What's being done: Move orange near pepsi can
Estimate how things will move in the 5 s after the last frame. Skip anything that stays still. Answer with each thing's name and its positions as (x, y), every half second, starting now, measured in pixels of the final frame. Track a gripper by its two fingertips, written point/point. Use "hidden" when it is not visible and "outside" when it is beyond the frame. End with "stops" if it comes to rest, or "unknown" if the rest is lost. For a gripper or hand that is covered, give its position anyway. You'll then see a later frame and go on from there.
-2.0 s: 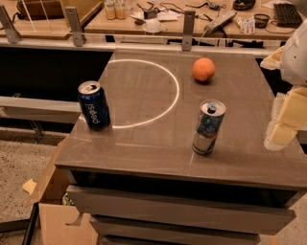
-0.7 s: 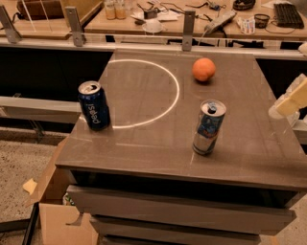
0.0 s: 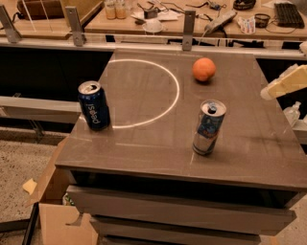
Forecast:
orange: (204, 69) (204, 69) (204, 69) (204, 69) (204, 69) (204, 69) (204, 69) (203, 69) (202, 69) (201, 65) (201, 52)
robot gripper: (264, 94)/(300, 47) (261, 93)/(298, 48) (252, 89)/(293, 48) (244, 84)/(282, 48) (232, 82)/(263, 49) (218, 81)/(246, 49) (205, 80)/(229, 50) (200, 78)/(217, 55) (195, 77)/(204, 61) (194, 73)/(202, 56) (195, 63)/(201, 42)

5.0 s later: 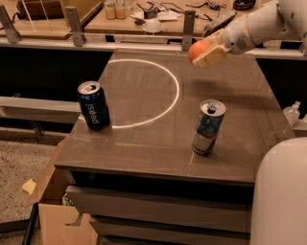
orange: (201, 52) (191, 45) (177, 42) (160, 65) (146, 95) (141, 102) (139, 104) (137, 101) (134, 96) (129, 102) (127, 106)
robot gripper: (195, 63)/(201, 42) (188, 58)/(191, 31) (176, 58)/(173, 26) (158, 82)/(154, 49) (145, 110)/(140, 82) (139, 117)/(135, 88) (138, 119)/(133, 90) (135, 116)/(131, 87) (133, 111)/(128, 82) (128, 117)/(123, 88) (125, 121)/(122, 92)

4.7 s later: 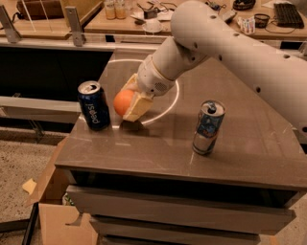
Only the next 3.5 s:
robot gripper: (126, 119)/(122, 90) (125, 122)/(122, 92) (125, 123)/(122, 94) (127, 126)/(124, 91) (134, 134)/(127, 81) (139, 128)/(135, 76) (155, 112)/(156, 59) (167, 99)/(172, 45)

